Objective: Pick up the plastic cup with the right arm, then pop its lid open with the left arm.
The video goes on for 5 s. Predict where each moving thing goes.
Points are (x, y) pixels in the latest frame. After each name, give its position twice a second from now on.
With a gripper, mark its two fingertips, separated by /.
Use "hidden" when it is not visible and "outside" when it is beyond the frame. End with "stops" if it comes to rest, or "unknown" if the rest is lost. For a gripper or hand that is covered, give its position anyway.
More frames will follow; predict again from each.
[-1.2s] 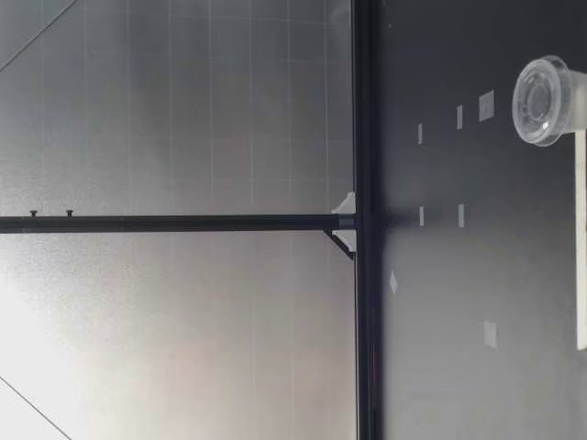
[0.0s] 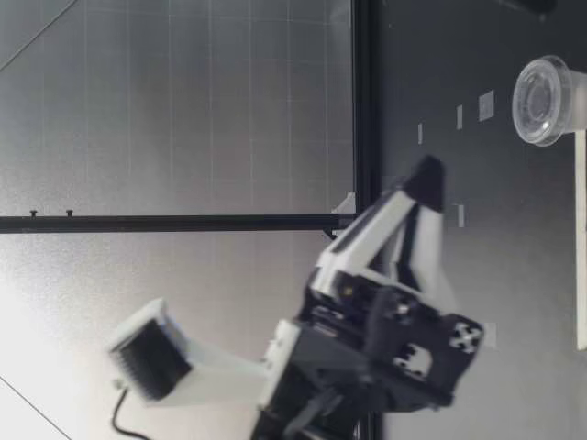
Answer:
clear plastic cup: (554, 101) (554, 101) (554, 101) (559, 104) (563, 106) (561, 108) (559, 110) (449, 87) (352, 133) (293, 171) (319, 184)
clear plastic lid: (542, 101) (542, 101) (542, 101) (552, 114) (561, 127) (559, 129) (557, 131) (438, 100) (334, 142) (271, 178) (296, 188)
left gripper: (437, 161)/(429, 157) (484, 148)/(476, 142) (522, 129)/(514, 123) (537, 132)/(527, 126) (551, 135)/(541, 128) (552, 135)/(542, 129) (553, 136)/(543, 129) (421, 177)/(414, 173) (293, 210)/(361, 210) (205, 227)/(321, 228) (194, 225)/(314, 225)
right gripper: (573, 0)/(545, 13) (585, 29)/(564, 44) (585, 66)/(582, 73) (585, 78)/(576, 83) (585, 90)/(569, 93) (585, 93)/(569, 98) (585, 95)/(569, 102) (494, 74)/(478, 81) (392, 129)/(382, 128) (330, 173)/(324, 167) (357, 196)/(350, 188)

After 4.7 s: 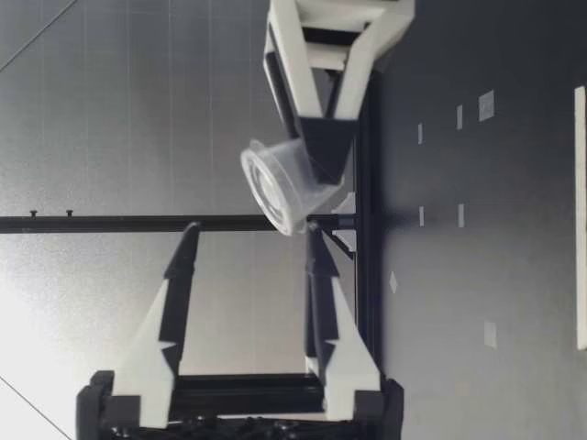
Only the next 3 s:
clear plastic cup: (293, 182) (337, 184) (417, 175) (355, 167) (224, 153) (243, 150) (261, 147)
clear plastic lid: (271, 189) (313, 187) (220, 225) hidden hidden hidden hidden
left gripper: (195, 224)/(313, 224) (193, 225)/(316, 226) (144, 236)/(266, 225) (173, 258)/(276, 250) (250, 310)/(244, 307) (260, 313)/(252, 307) (270, 316)/(261, 306)
right gripper: (330, 184)/(324, 178) (375, 204)/(367, 195) (470, 188)/(456, 185) (396, 184)/(391, 180) (251, 175)/(272, 182) (276, 171)/(289, 180) (300, 167)/(305, 177)

